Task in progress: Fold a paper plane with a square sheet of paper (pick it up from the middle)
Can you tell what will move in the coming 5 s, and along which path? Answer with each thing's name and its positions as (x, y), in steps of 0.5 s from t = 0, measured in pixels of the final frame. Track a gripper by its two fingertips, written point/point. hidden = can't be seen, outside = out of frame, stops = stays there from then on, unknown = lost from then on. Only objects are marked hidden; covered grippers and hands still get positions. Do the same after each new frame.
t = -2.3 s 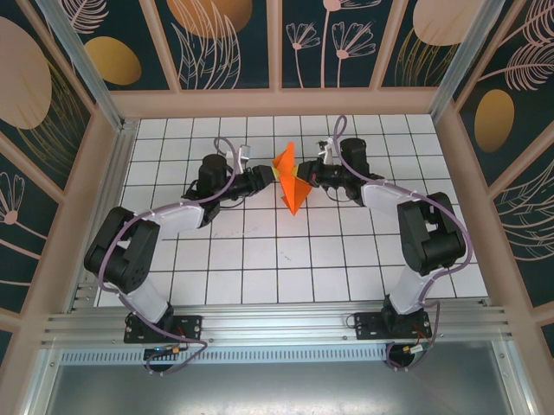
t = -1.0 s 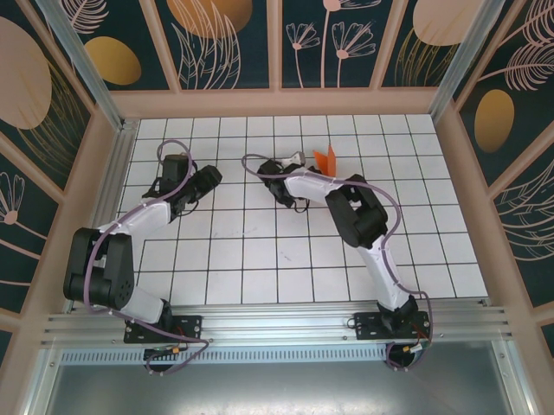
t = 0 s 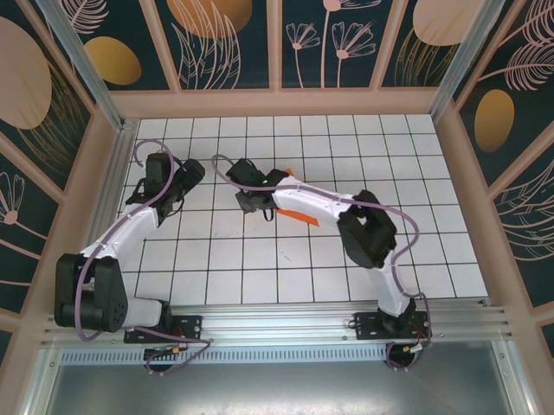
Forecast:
orange folded paper: (293, 200) (291, 199) (289, 197) (287, 196) (278, 181) (273, 173) (271, 169) (270, 174) (270, 198) (272, 201) (275, 204)
robot's left gripper: (181, 184)/(197, 169) (188, 188)/(205, 172) (194, 195)/(213, 177) (214, 204)/(232, 189) (251, 202)/(262, 191) (259, 188)/(264, 181) (262, 181)/(263, 179) (262, 182)/(262, 182) (260, 210)/(260, 209) (258, 214)/(258, 214) (263, 214)/(263, 214)
robot's right gripper: (249, 201)/(260, 196) (292, 167)/(308, 166) (288, 179)/(299, 177) (289, 184)/(290, 184) (283, 167)/(283, 168) (281, 154)/(281, 155) (281, 152)/(280, 153) (285, 156)/(286, 167) (290, 184)/(301, 193) (279, 207)/(283, 208) (280, 207)/(283, 208)

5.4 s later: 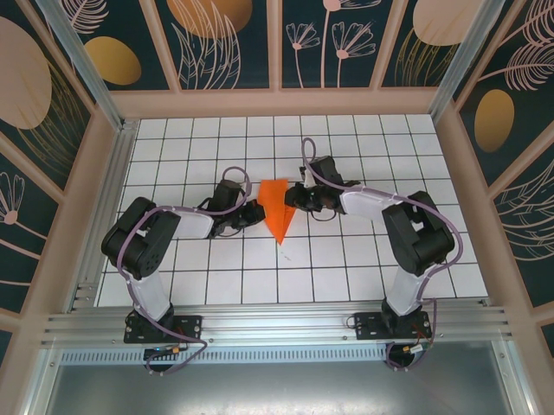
orange folded paper: (276, 207) (280, 206) (282, 206) (284, 207) (286, 207) (287, 207) (289, 205) (292, 204) stops
robot's left gripper: (265, 214)/(265, 214) (269, 212)/(269, 212) (270, 213)/(270, 213) (273, 209)/(278, 207) (278, 200)/(282, 197) (281, 201)/(285, 196) (283, 200)/(284, 199) (285, 200)/(285, 200) (288, 201)/(289, 200) stops
robot's right gripper: (285, 201)/(289, 202) (280, 211)/(282, 211) (287, 219)/(289, 220) (287, 219)/(288, 219) (288, 218)/(288, 219) (286, 217)/(289, 219) (288, 217)/(289, 218) (292, 215)/(293, 215) (297, 207)/(299, 209) (295, 195)/(299, 199) (295, 199)/(299, 203)

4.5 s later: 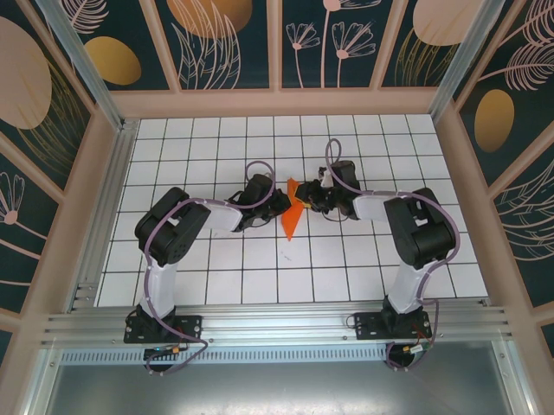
orange folded paper: (293, 206) (294, 206) (296, 204) (298, 201) (299, 200) (301, 200) (302, 199) (307, 195) stops
robot's left gripper: (288, 203)/(289, 203) (288, 203)/(289, 203) (288, 203)/(289, 202) (277, 216)/(287, 213) (286, 220)/(292, 219) (287, 221)/(288, 221) (284, 220)/(290, 222) (283, 200)/(292, 199) (290, 202)/(297, 200) (295, 202)/(299, 201) (301, 204)/(305, 203)
robot's right gripper: (295, 195)/(299, 199) (295, 199)/(299, 203) (297, 201)/(297, 202) (301, 196)/(301, 196) (301, 194)/(301, 194) (305, 193)/(305, 193) (308, 192)/(308, 192) (311, 194)/(311, 194) stops

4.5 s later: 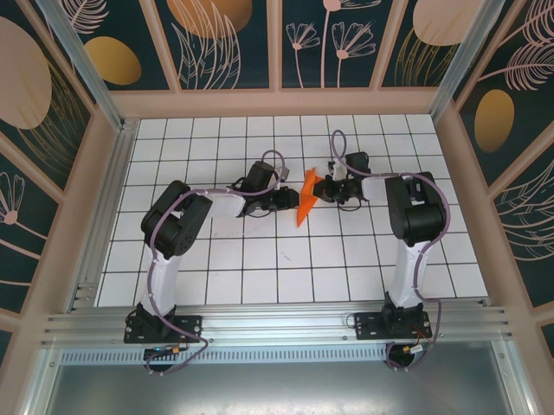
robot's left gripper: (295, 202)/(299, 201) (301, 204)/(305, 203) (302, 205)/(306, 205) (298, 206)/(305, 205) (298, 212)/(308, 211) (304, 211)/(312, 210) (305, 215)/(306, 215) (297, 215)/(297, 215) (289, 214)/(289, 214) stops
robot's right gripper: (312, 193)/(312, 193) (310, 192)/(312, 193) (307, 188)/(313, 193) (308, 186)/(314, 192) (309, 185)/(314, 191) (309, 184)/(315, 191) (309, 184)/(315, 191) (318, 180)/(325, 188) (306, 185)/(314, 195) (301, 188)/(307, 197) (303, 190)/(306, 194)

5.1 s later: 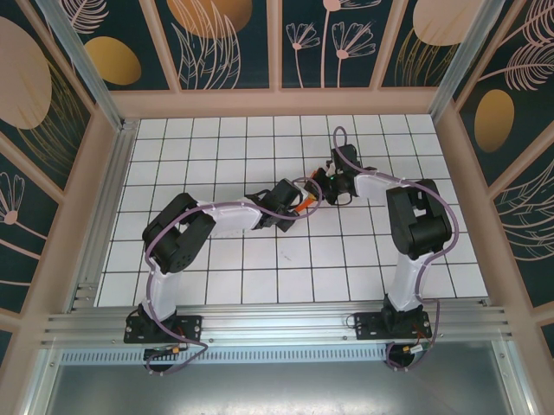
orange folded paper: (310, 192) (309, 197) (309, 203) (311, 201) (312, 201) (314, 199) (316, 197) (318, 196) (318, 197) (318, 197) (318, 185)
robot's left gripper: (286, 212)/(287, 213) (277, 214)/(287, 220) (279, 206)/(290, 207) (289, 214)/(297, 215) (293, 219)/(296, 220) (294, 220)/(294, 220) (293, 219)/(293, 219) (291, 217)/(291, 217) (288, 216)/(295, 220) (288, 210)/(298, 213) (296, 218)/(306, 220)
robot's right gripper: (304, 191)/(305, 192) (307, 190)/(307, 190) (308, 197)/(308, 197) (309, 195)/(309, 195) (309, 193)/(309, 193) (310, 189)/(315, 193) (307, 186)/(316, 198) (305, 196)/(310, 202) (309, 198)/(309, 198) (310, 199)/(310, 199) (310, 192)/(310, 192)

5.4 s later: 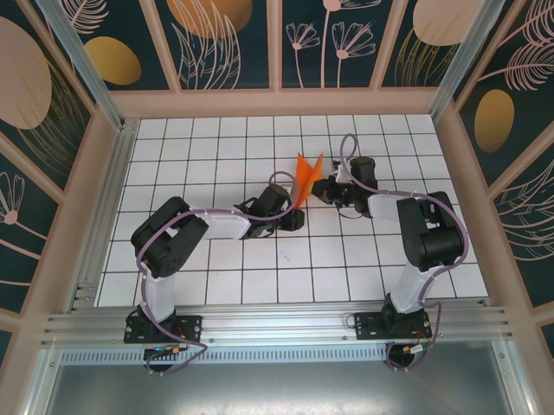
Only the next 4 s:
orange folded paper: (307, 180) (301, 176) (289, 183) (282, 188) (281, 189) (283, 186) (283, 189) (282, 194) (284, 199)
robot's left gripper: (289, 217)/(301, 218) (280, 206)/(293, 206) (272, 203)/(281, 198) (273, 194)/(280, 191) (275, 195)/(277, 194) (281, 190)/(282, 190) (278, 196)/(278, 196) (275, 204)/(276, 203) (267, 201)/(273, 199)
robot's right gripper: (309, 190)/(309, 190) (304, 186)/(304, 186) (290, 195)/(291, 195) (287, 195)/(287, 195) (286, 195)/(286, 196) (286, 194)/(286, 194) (283, 191)/(283, 191) (281, 199)/(282, 200) (281, 202)/(281, 203)

